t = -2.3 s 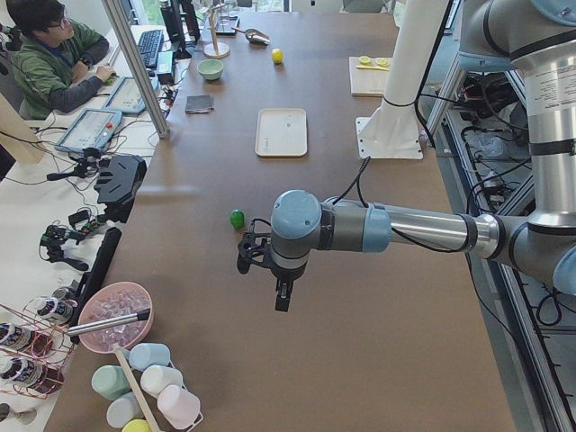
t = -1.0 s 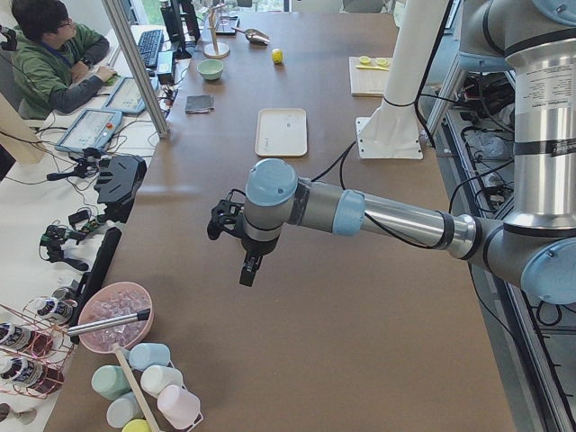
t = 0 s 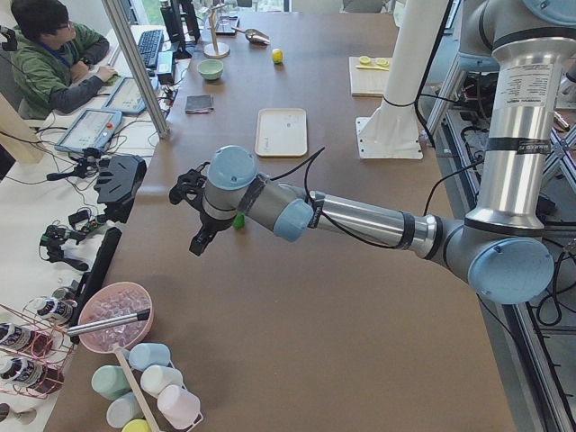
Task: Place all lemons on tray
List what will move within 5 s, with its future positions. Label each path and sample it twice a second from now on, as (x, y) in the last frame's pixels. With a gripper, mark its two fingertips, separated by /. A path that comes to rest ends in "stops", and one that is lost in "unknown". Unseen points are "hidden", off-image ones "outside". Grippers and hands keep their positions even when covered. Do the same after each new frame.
green lime: (237, 219) (237, 219) (237, 219) (236, 213) (236, 204) (236, 196) hidden hidden hidden hidden hidden
robot's left gripper: (200, 248)/(220, 223) (207, 221)/(230, 206) (226, 212)/(247, 202) (232, 224)/(252, 214) (231, 223)/(250, 215) (231, 201)/(242, 195) (260, 157)/(266, 147) (273, 139)/(278, 128) (263, 141)/(272, 124) (247, 155)/(260, 137) (246, 158)/(259, 140)
robot's right gripper: (291, 2)/outside (286, 15)/(282, 8) (287, 31)/(282, 24) (288, 32)/(282, 25) (288, 32)/(283, 25) (288, 32)/(283, 25) (288, 32)/(283, 25) (288, 32)/(283, 26) (288, 32)/(283, 25) (284, 35)/(282, 27) (276, 42)/(274, 34)

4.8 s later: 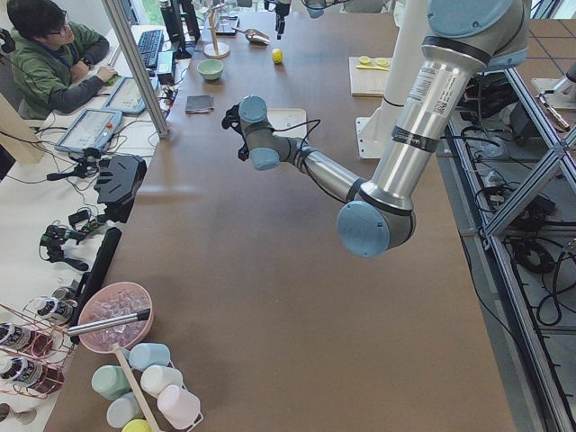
yellow lemon: (277, 56) (277, 56) (277, 56) (277, 56) (276, 56) (275, 56) (275, 57) (276, 78) (277, 101) (275, 117) (270, 125)
robot's left gripper: (246, 158)/(259, 140) (246, 158)/(259, 140) (246, 159)/(259, 141) (246, 158)/(259, 141) (246, 159)/(260, 141) (247, 158)/(260, 140) (247, 158)/(260, 140) (247, 158)/(260, 140) (247, 158)/(260, 140) (247, 158)/(260, 140) (236, 166)/(251, 148)
robot's right gripper: (278, 41)/(277, 33) (273, 43)/(266, 33) (278, 50)/(265, 41) (282, 56)/(267, 50) (281, 57)/(267, 50) (280, 58)/(270, 53) (280, 59)/(272, 54) (279, 77)/(276, 72) (281, 104)/(282, 99) (276, 98)/(278, 91) (266, 69)/(265, 64)

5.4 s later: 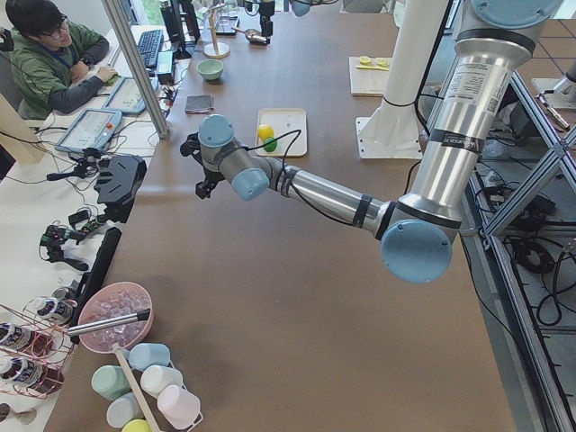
robot's left gripper: (209, 194)/(229, 176) (184, 233)/(211, 214) (214, 306)/(239, 278) (236, 339)/(255, 306) (245, 325)/(253, 288) (244, 308)/(249, 274) (248, 304)/(254, 271) (256, 312)/(262, 279) stops
robot's right gripper: (267, 46)/(263, 40) (277, 12)/(272, 4) (294, 4)/outside (303, 9)/(301, 2) stops

